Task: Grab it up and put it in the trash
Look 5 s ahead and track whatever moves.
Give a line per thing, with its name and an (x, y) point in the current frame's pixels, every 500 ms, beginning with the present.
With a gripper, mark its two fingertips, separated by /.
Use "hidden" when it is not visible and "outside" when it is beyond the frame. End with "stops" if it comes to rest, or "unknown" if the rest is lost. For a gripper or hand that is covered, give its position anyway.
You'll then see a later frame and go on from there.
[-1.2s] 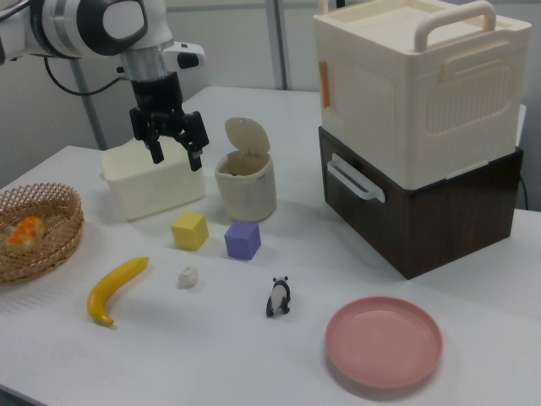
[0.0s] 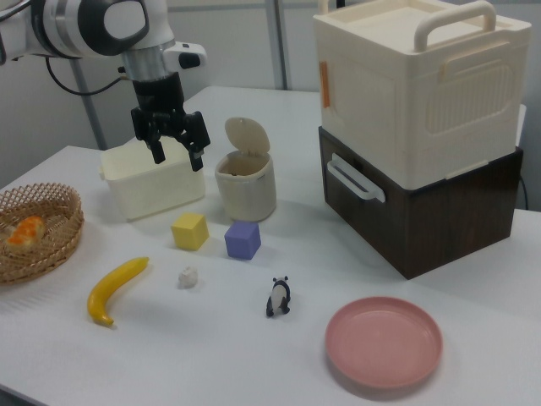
white crumpled paper ball: (188, 277) (188, 277) (188, 277) (188, 277) (188, 277) (188, 277) (188, 277) (188, 277) (188, 277) (189, 258) (191, 237)
gripper: (198, 169)/(163, 162) (199, 169)/(164, 163) (200, 170)/(165, 163) (200, 169)/(165, 162) (200, 169)/(165, 162) (195, 178)/(160, 169) (193, 209)/(159, 199) (192, 256)/(161, 247) (201, 277)/(170, 269) (194, 279)/(182, 277) (200, 245)/(191, 243)

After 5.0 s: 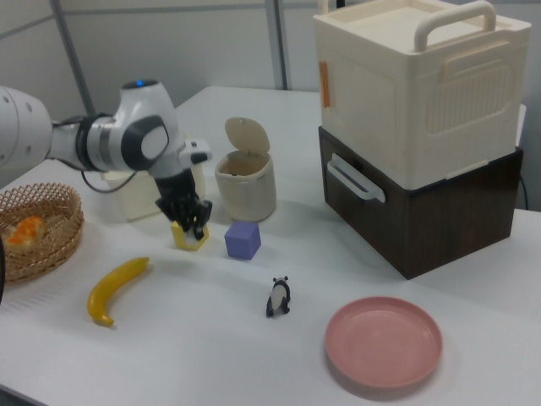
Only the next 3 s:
white crumpled paper ball: (191, 235) (208, 184) (221, 143) hidden hidden hidden hidden
gripper: (201, 238)/(192, 237) (212, 174)/(203, 172) (235, 140)/(224, 140) (244, 140)/(219, 139) (239, 161)/(211, 160) (210, 171)/(178, 170) (195, 180)/(163, 171)

